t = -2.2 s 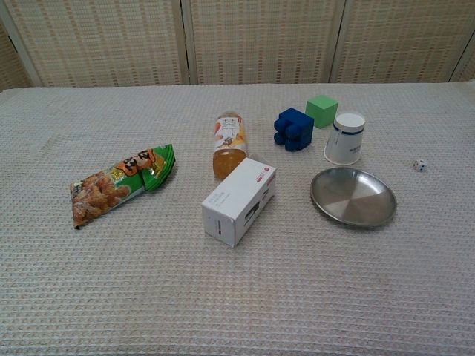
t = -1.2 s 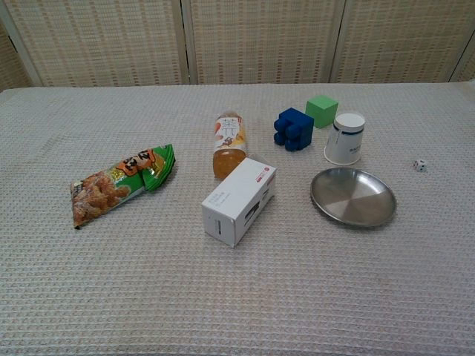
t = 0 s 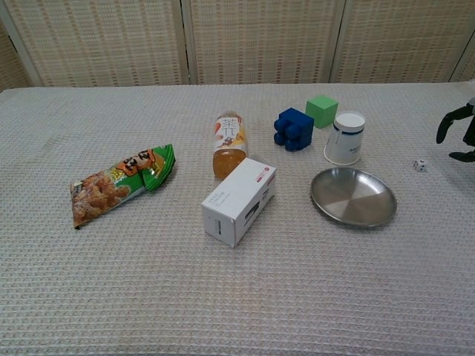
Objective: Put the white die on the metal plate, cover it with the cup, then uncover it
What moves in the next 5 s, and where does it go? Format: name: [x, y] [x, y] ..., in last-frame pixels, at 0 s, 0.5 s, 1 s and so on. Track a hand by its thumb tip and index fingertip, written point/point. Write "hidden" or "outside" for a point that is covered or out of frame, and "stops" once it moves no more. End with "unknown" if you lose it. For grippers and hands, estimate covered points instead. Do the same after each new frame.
white die: [420, 165] [420, 165] [420, 165] [420, 165] [421, 165] [426, 159] [422, 144] [382, 151] [358, 175] [351, 194] [351, 194]
robot hand: [450, 155]/[439, 142] [430, 160]/[421, 150] [423, 166]/[416, 156] [419, 169]/[413, 160] [420, 168]/[416, 160] [425, 163]/[422, 154] [423, 149]/[418, 139] [383, 155]/[377, 145] [360, 178]/[353, 170] [357, 142]/[343, 115] [357, 111]/[348, 79]

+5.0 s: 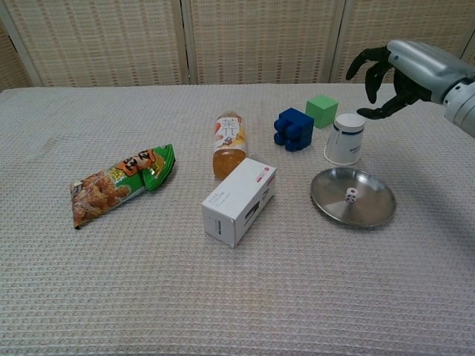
white paper cup: [345, 139] [345, 139] [345, 139] [343, 137] [340, 138] [347, 165] [343, 187] [339, 189] [340, 185] [340, 188] [348, 175]
round metal plate: [353, 197] [353, 197] [353, 197] [353, 197] [353, 197] [353, 196] [348, 205] [344, 209] [344, 204] [345, 202] [347, 199]
robot hand: [357, 111]/[348, 79] [354, 126]/[345, 96] [352, 136]/[343, 106] [351, 136]/[342, 109] [349, 136]/[340, 107] [358, 161]/[344, 132] [355, 186]/[337, 156] [351, 190]/[332, 161] [352, 186]/[333, 157] [352, 189]/[333, 160] [358, 178]/[342, 148]

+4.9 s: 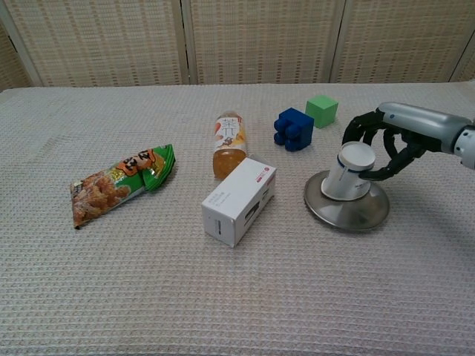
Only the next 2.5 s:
white paper cup: [350, 172] [342, 187] [345, 170] [395, 133] [414, 139] [405, 153]
robot hand: [359, 175]/[344, 145] [354, 188]/[337, 158] [358, 173]/[341, 142] [406, 137]/[394, 106] [441, 140]/[426, 96] [462, 149]/[438, 84]

